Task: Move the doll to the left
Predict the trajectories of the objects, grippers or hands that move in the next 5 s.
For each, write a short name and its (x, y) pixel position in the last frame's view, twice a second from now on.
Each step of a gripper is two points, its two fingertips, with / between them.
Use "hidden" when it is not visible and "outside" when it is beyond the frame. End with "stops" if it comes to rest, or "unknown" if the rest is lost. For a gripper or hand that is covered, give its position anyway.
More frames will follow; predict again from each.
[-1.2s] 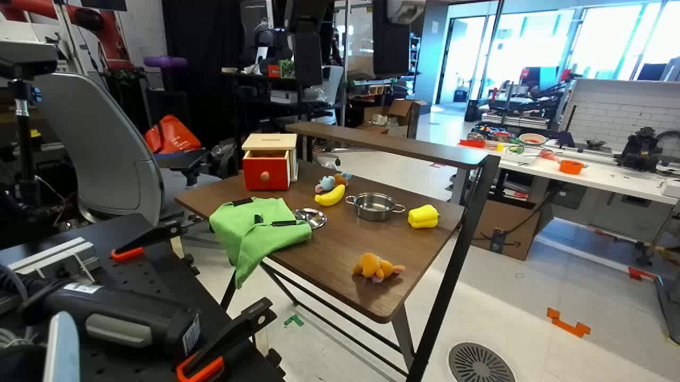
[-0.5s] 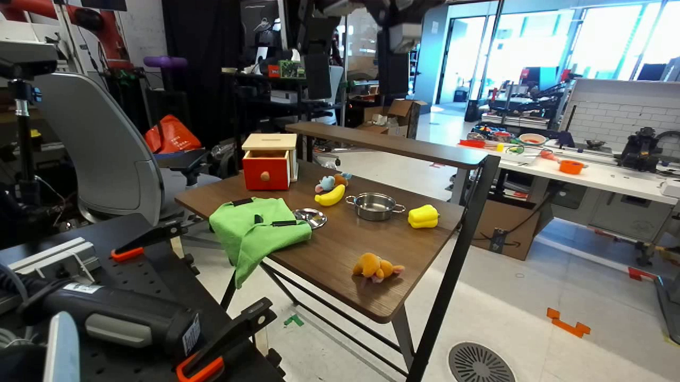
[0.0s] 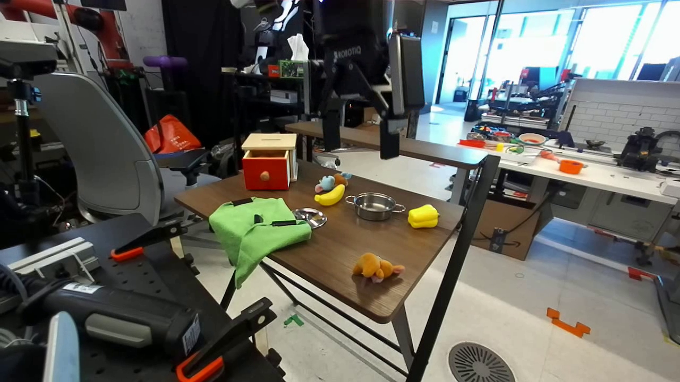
orange plush doll: (376, 268) (376, 268) (376, 268) (374, 250) (372, 224) (325, 162) (287, 154) (266, 170) (251, 178) (236, 185) (220, 194)
gripper: (390, 157)/(335, 150) (402, 237)/(357, 216) (399, 277)/(360, 252) (384, 284)/(363, 272) (372, 239)/(365, 236) (332, 167)/(325, 166) (292, 162)/(285, 162) (270, 179)/(264, 179) (252, 185)/(246, 185) (240, 190)/(233, 191) (229, 200)/(212, 201)

